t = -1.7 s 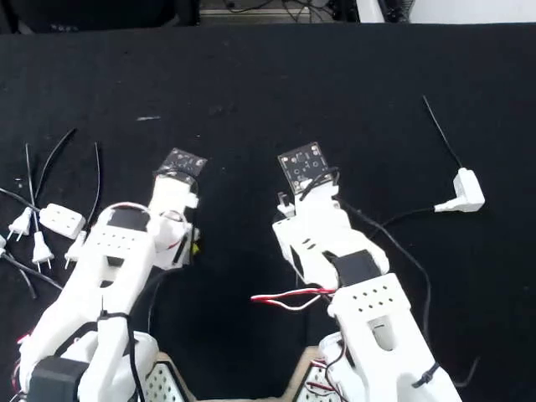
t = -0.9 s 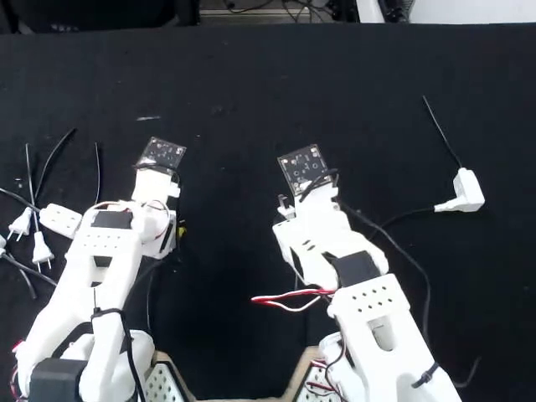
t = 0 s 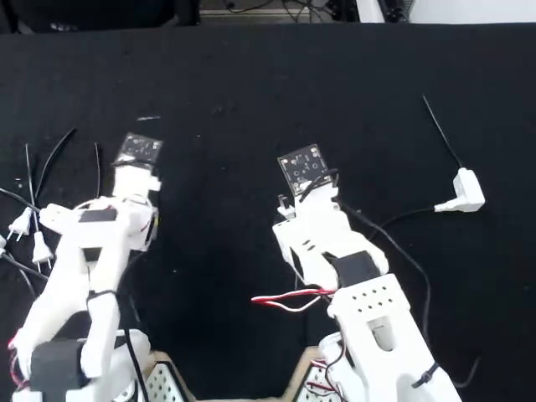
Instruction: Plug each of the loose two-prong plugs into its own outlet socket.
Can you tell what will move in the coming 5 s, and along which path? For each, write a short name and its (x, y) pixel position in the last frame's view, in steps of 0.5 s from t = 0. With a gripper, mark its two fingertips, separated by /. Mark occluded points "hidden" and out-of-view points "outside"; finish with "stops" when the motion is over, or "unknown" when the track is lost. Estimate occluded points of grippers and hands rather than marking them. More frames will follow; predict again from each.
white outlet socket with black cord: (139, 233) (173, 236) (139, 232) (145, 226) (167, 219) (173, 222) (175, 227) (177, 233) (185, 238) (196, 246) (196, 245)
left gripper: (131, 224)/(157, 221) (166, 228)/(188, 232) (128, 220)/(150, 218) (136, 214)/(159, 212) (159, 210)/(184, 211) (158, 211)/(182, 212) (150, 212)/(173, 214) (142, 214)/(165, 216) (146, 221)/(172, 221) (161, 238)/(188, 239) (148, 237)/(178, 236)
right gripper: (283, 205)/(298, 201) (291, 203)/(306, 199) (293, 202)/(308, 198) (293, 202)/(308, 198) (293, 202)/(308, 198) (295, 201)/(310, 197) (297, 201)/(313, 197) (300, 200)/(315, 196) (300, 200)/(315, 196) (291, 201)/(307, 197) (273, 217)/(287, 210)

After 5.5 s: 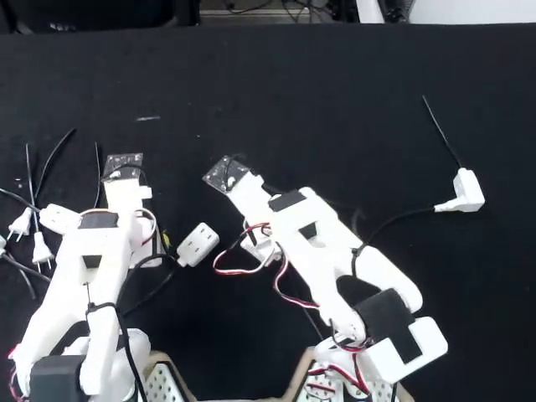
left gripper: (136, 243)/(167, 240) (139, 245)/(172, 242) (143, 247)/(176, 244) (145, 243)/(179, 240) (139, 216)/(176, 214) (155, 205)/(194, 207) (168, 208)/(202, 214) (178, 214)/(206, 224) (172, 215)/(209, 219) stops
right gripper: (258, 250)/(271, 240) (256, 246)/(269, 236) (255, 243)/(268, 233) (250, 236)/(263, 226) (232, 215)/(243, 205) (228, 233)/(239, 222) (222, 243)/(233, 232) (215, 248)/(226, 236) stops

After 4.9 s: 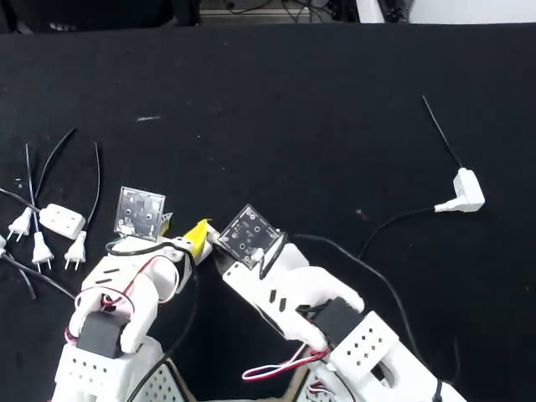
white two-prong plug with black cord: (215, 236) (215, 236) (210, 231) hidden hidden hidden hidden (199, 211) (205, 214) (210, 217) (213, 225)
left gripper: (171, 214)/(209, 219) (172, 214)/(209, 219) (152, 213)/(189, 214) (143, 206)/(181, 206) (135, 200)/(172, 198) (130, 196)/(167, 194) (124, 201)/(162, 198) (113, 217)/(149, 212) (112, 239)/(144, 236) (111, 261)/(138, 260) (111, 270)/(136, 270)
right gripper: (214, 245)/(225, 233) (214, 245)/(225, 233) (211, 242)/(222, 229) (201, 239)/(212, 226) (191, 236)/(202, 223) (185, 234)/(196, 221) (189, 227)/(200, 214) (197, 220)/(208, 207) (202, 222)/(214, 210) (207, 224)/(219, 212) (209, 231)/(221, 220)

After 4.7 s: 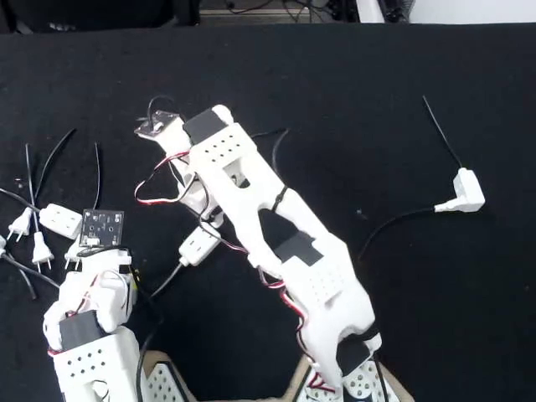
white outlet socket with black cord: (200, 244) (200, 244) (200, 244) (200, 244) (200, 244) (200, 244) (200, 244) (199, 244) (198, 250) (199, 262) (207, 260)
white two-prong plug with black cord: (213, 219) (214, 230) (212, 231) (210, 228) (209, 227) (209, 228) (209, 228) (207, 229) (206, 238) (206, 249) (217, 249)
right gripper: (209, 224)/(221, 214) (209, 235)/(222, 224) (207, 236)/(219, 225) (204, 232)/(216, 221) (203, 231)/(215, 221) (203, 232)/(216, 221) (203, 233)/(216, 222) (200, 232)/(213, 221) (199, 240)/(211, 229) (200, 252)/(212, 241) (211, 252)/(223, 241)

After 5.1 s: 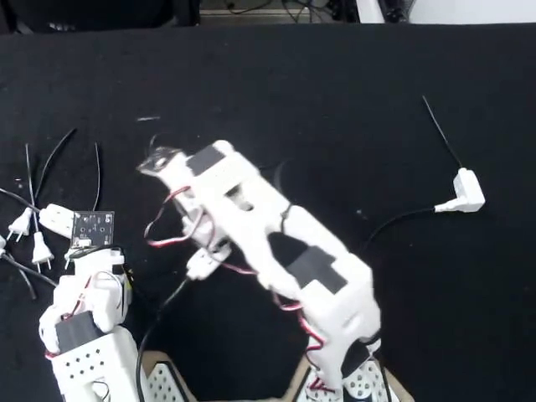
white outlet socket with black cord: (209, 260) (245, 237) (243, 237) stops
white two-prong plug with black cord: (219, 249) (255, 225) (253, 225) (250, 224) (249, 224) (248, 224) (248, 224) (247, 224) (247, 224) (246, 224) hidden
right gripper: (214, 252)/(226, 241) (249, 228)/(262, 218) (245, 226)/(262, 215) (242, 217)/(262, 205) (237, 194)/(261, 180) (239, 229)/(259, 215) (241, 233)/(258, 220) (242, 232)/(256, 220) (243, 235)/(258, 223) (242, 236)/(256, 222) (250, 250)/(254, 227)

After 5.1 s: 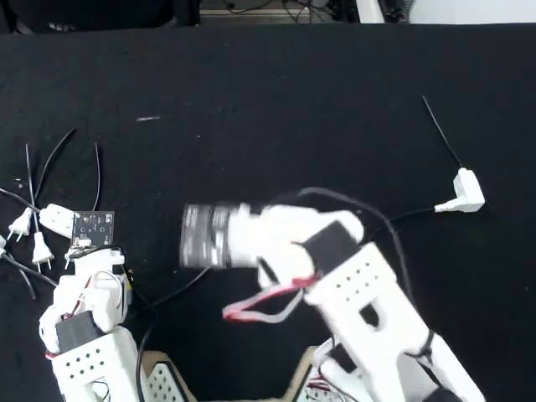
white outlet socket with black cord: (240, 236) (240, 236) (238, 235) (235, 234) (232, 232) (280, 194) (343, 165) (409, 164) (448, 169) (438, 183) (435, 186)
white two-prong plug with black cord: hidden (246, 224) (244, 217) (240, 208) (237, 199) (277, 173) (335, 155) (403, 156) (443, 162) (433, 176) (430, 178)
right gripper: (252, 253)/(254, 228) (249, 267)/(243, 241) (245, 260)/(239, 237) (241, 249)/(235, 228) (238, 237)/(232, 219) (278, 197)/(285, 183) (335, 168)/(352, 159) (400, 165)/(418, 162) (438, 168)/(457, 168) (433, 165)/(460, 165) (442, 153)/(469, 155)

